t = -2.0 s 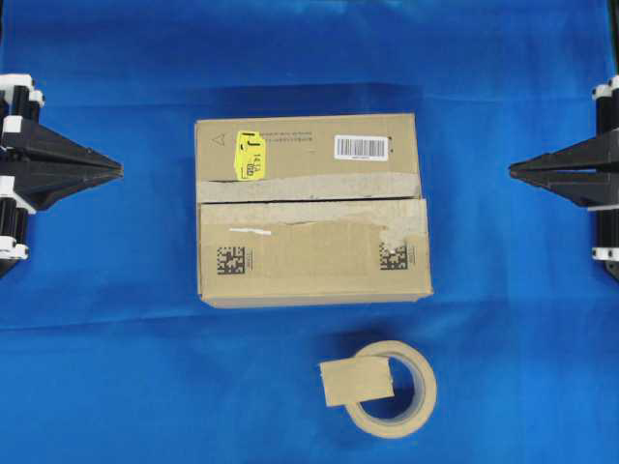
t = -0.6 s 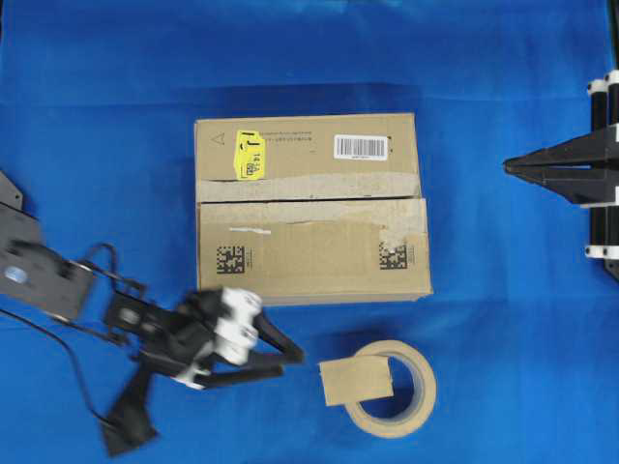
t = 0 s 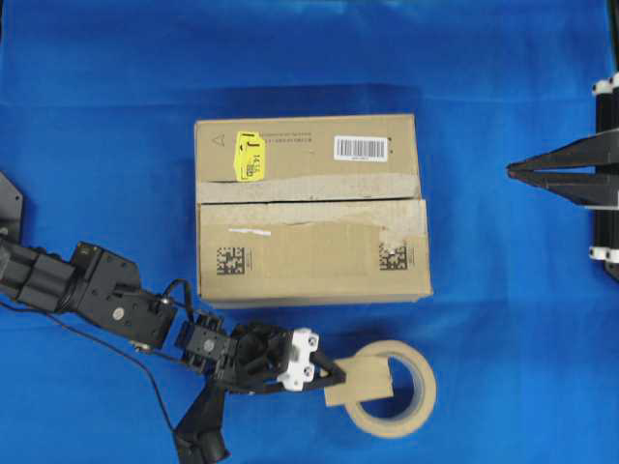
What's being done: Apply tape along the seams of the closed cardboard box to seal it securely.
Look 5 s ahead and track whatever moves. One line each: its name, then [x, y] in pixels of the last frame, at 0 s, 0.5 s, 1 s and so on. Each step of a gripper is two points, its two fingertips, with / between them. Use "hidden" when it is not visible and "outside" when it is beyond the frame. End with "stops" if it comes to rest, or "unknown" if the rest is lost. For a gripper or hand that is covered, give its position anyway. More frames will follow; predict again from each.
tan piece of tape: [357, 380] [356, 381] [350, 372] [344, 312] [338, 251] [332, 202] [330, 202] [327, 201] [324, 198] stops
robot's left gripper: [350, 393]/[323, 395] [339, 388]/[333, 388] [343, 393]/[341, 393] [342, 277]/[341, 279] [338, 207]/[336, 209] [319, 201]/[317, 203] [312, 203]/[309, 205] [309, 204]/[306, 206] [307, 199]/[304, 201] [304, 201]/[302, 202] [302, 203]/[300, 204]
robot's right gripper: [526, 176]/[525, 166] [519, 181]/[519, 172] [517, 183]/[516, 174] [513, 188]/[512, 178] [505, 191]/[504, 182] [494, 196]/[493, 187] [461, 199]/[460, 191] [410, 201]/[409, 191] [357, 221]/[358, 172] [326, 210]/[330, 168] [323, 205]/[327, 175]

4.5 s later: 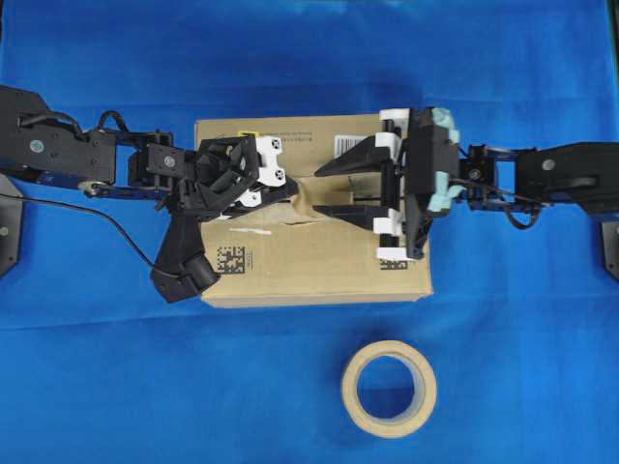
tan piece of tape: [323, 198] [320, 199] [317, 199] [313, 200] stops
robot's left gripper: [304, 201]/[302, 202] [302, 203]/[300, 204] [304, 197]/[298, 200] [319, 183]/[288, 197] [312, 187]/[278, 199] [304, 189]/[268, 201] [301, 190]/[265, 201] [297, 189]/[260, 200] [299, 169]/[272, 192] [299, 153]/[292, 198] [313, 198]/[312, 202]
robot's right gripper: [326, 210]/[330, 167] [323, 205]/[327, 175] [323, 205]/[327, 175] [323, 205]/[327, 175] [325, 209]/[329, 179] [326, 209]/[329, 179] [326, 210]/[329, 180] [326, 211]/[329, 181] [339, 209]/[343, 179] [341, 182]/[343, 166] [319, 169]/[320, 162]

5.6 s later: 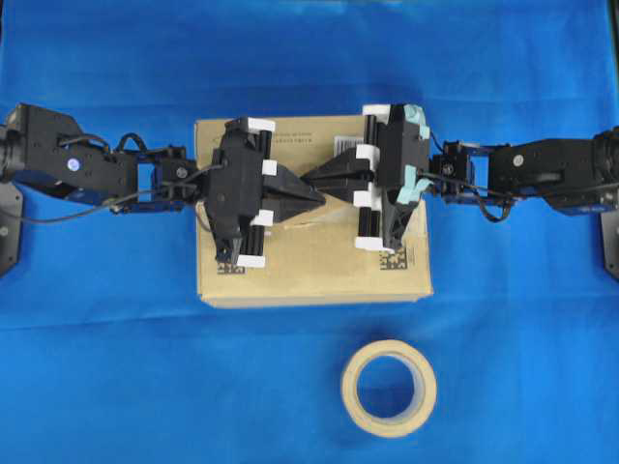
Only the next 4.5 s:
robot's left gripper: [330, 198]/[330, 202] [295, 197]/[295, 200] [275, 197]/[275, 201] [298, 204]/[298, 208] [315, 217]/[315, 221] [301, 232]/[301, 236] [280, 234]/[280, 237] [270, 232]/[270, 236] [211, 217]/[210, 221] [128, 219]/[127, 223]
robot's right gripper: [314, 187]/[314, 181] [324, 193]/[325, 187] [354, 198]/[355, 191] [349, 187]/[350, 180] [313, 199]/[313, 193] [320, 211]/[321, 204] [347, 219]/[348, 213] [373, 220]/[373, 213] [447, 199]/[447, 191] [524, 212]/[523, 204]

